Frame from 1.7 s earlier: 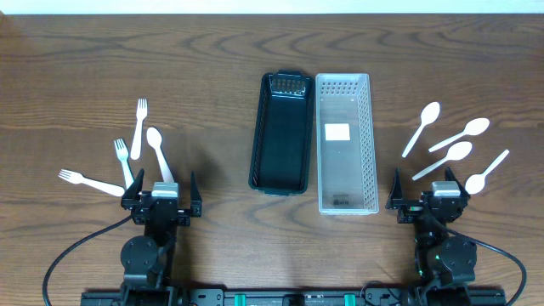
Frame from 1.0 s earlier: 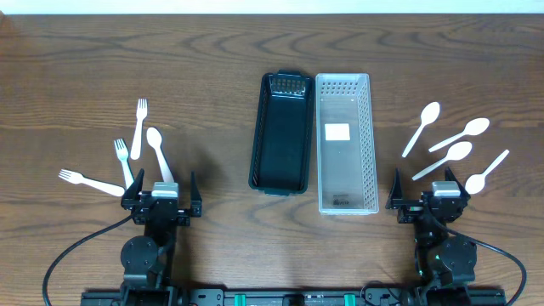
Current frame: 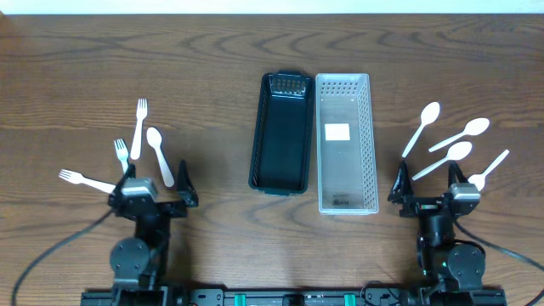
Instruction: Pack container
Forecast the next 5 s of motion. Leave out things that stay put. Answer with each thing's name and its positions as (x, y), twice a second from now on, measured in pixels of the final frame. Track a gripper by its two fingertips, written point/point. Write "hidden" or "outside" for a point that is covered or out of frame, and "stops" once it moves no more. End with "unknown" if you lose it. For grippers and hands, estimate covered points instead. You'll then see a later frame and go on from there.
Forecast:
clear perforated basket: (346, 143) (346, 143) (346, 143) (340, 143) (332, 143) stops
white plastic spoon: (422, 128) (422, 128) (422, 128) (422, 128) (422, 128) (422, 128) (421, 128) (420, 128) (394, 118) (351, 100) (322, 123)
robot's left gripper: (134, 165)/(182, 162) (137, 125)/(184, 118) (168, 135)/(190, 132) (183, 140)/(184, 140) (183, 140)/(185, 140) (173, 142)/(195, 140) stops
robot's right gripper: (404, 161)/(451, 162) (399, 108)/(446, 112) (403, 110)/(414, 111) (383, 129)/(383, 129) (361, 127)/(363, 127) (404, 91)/(432, 96) (422, 110)/(448, 122) (415, 125)/(431, 133) (419, 127)/(419, 127) (366, 71)/(367, 71) (317, 123)/(331, 123)

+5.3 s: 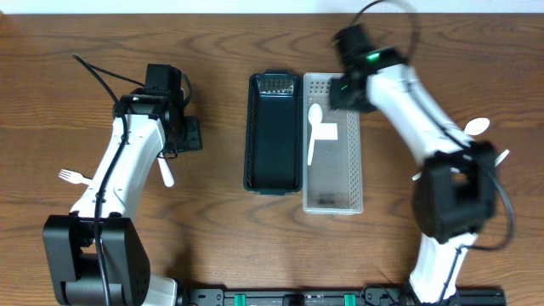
white plastic spoon: (314, 133) (326, 133) stops
white plastic spoon: (461, 134) (461, 134) (461, 134) (461, 134) (460, 135) (456, 132) (433, 122) (365, 104) (324, 139) (320, 142) (320, 142)
white plastic spoon: (444, 160) (444, 160) (444, 160) (444, 160) (442, 161) (445, 169) (455, 179) stops
robot's right gripper: (337, 103)/(355, 105) (470, 91)/(489, 105) (451, 129)/(468, 143) (459, 128)/(477, 144) (455, 130)/(474, 146) (464, 136)/(464, 136) (439, 104)/(440, 104) (360, 90)/(361, 90) (322, 125)/(331, 125) (373, 87)/(380, 88) (395, 104)/(395, 104)

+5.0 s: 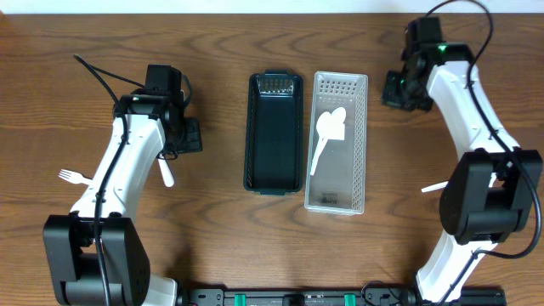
white plastic spoon: (455, 179) (455, 179) (455, 179) (455, 179) (455, 179) (454, 178) (453, 176) (424, 130) (380, 119) (332, 139) (332, 139)
robot's right gripper: (395, 104)/(395, 104) (365, 112)/(365, 112) (379, 110)/(382, 111) (476, 102)/(505, 139) (451, 142)/(471, 177) (439, 160)/(458, 194) (450, 176)/(451, 178) (436, 153)/(437, 153) (353, 102)/(354, 102) (324, 132)/(334, 133) (438, 66)/(461, 80)

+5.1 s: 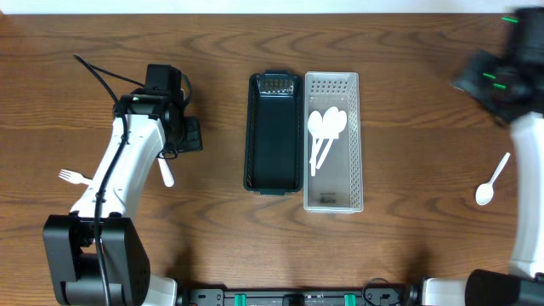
white plastic spoon: (492, 179) (492, 179) (492, 176) (491, 173) (472, 157) (380, 86) (340, 116) (334, 150) stops
robot's left gripper: (172, 143)/(196, 140) (172, 143)/(196, 140) (172, 143)/(196, 140) (172, 143)/(196, 140) (172, 142)/(196, 140) (172, 142)/(196, 140) (172, 142)/(196, 140) (163, 144)/(193, 141) (125, 150)/(159, 137) (142, 156)/(174, 143) (147, 158)/(177, 147)
robot's right gripper: (466, 75)/(493, 94) (512, 145)/(539, 174) (482, 165)/(509, 189) (491, 172)/(491, 173) (469, 159)/(470, 160) (377, 75)/(378, 75) (325, 122)/(327, 121) (320, 100)/(345, 97) (379, 49)/(413, 49) (379, 53)/(414, 54) (380, 56)/(414, 56)

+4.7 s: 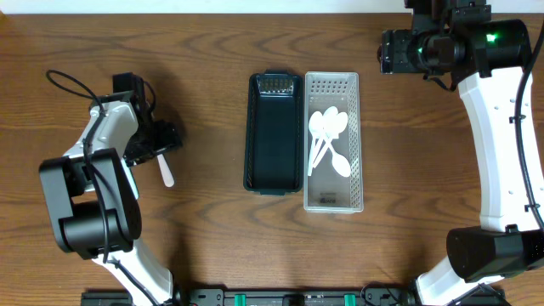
white wide-handled spoon: (160, 156) (160, 156) (184, 140) (214, 121) (244, 102) (262, 133) (268, 146) stops
robot's left gripper: (145, 157)/(176, 146) (153, 154)/(171, 147) (160, 151)/(163, 149) (159, 137)/(162, 137) (243, 98)/(245, 98) (273, 130)/(274, 130) (259, 126)/(283, 132) (105, 65)/(153, 58) (106, 108)/(144, 101) (119, 118)/(153, 115) (131, 122)/(147, 120)
robot's right gripper: (379, 54)/(414, 54) (380, 57)/(414, 57) (383, 55)/(417, 55) (449, 41)/(484, 49) (494, 55)/(528, 69) (492, 62)/(526, 75) stops

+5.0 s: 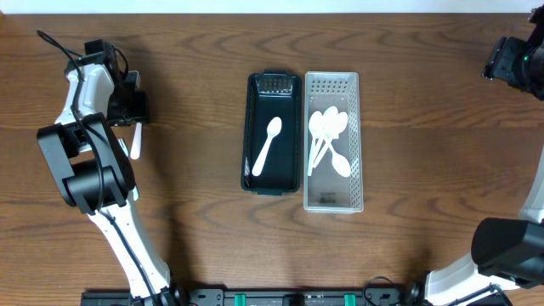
white plastic fork: (139, 128) (139, 130) (196, 97) (234, 101) (259, 129) (274, 145) stops
robot's left gripper: (131, 122)/(147, 120) (140, 128)/(142, 128) (169, 101)/(171, 101) (273, 95)/(276, 96) (272, 128)/(280, 130) (239, 92)/(263, 99) (48, 133)/(75, 107) (62, 194)/(78, 163) (70, 206)/(82, 175) (81, 207)/(93, 178) (78, 194)/(85, 178)
robot's right gripper: (490, 65)/(525, 78) (490, 65)/(525, 78) (490, 65)/(525, 78) (489, 67)/(524, 80) (489, 68)/(524, 81) (489, 68)/(524, 81) (489, 68)/(524, 81) (488, 70)/(523, 83) (487, 74)/(522, 87) (486, 76)/(521, 89) (485, 78)/(520, 91)

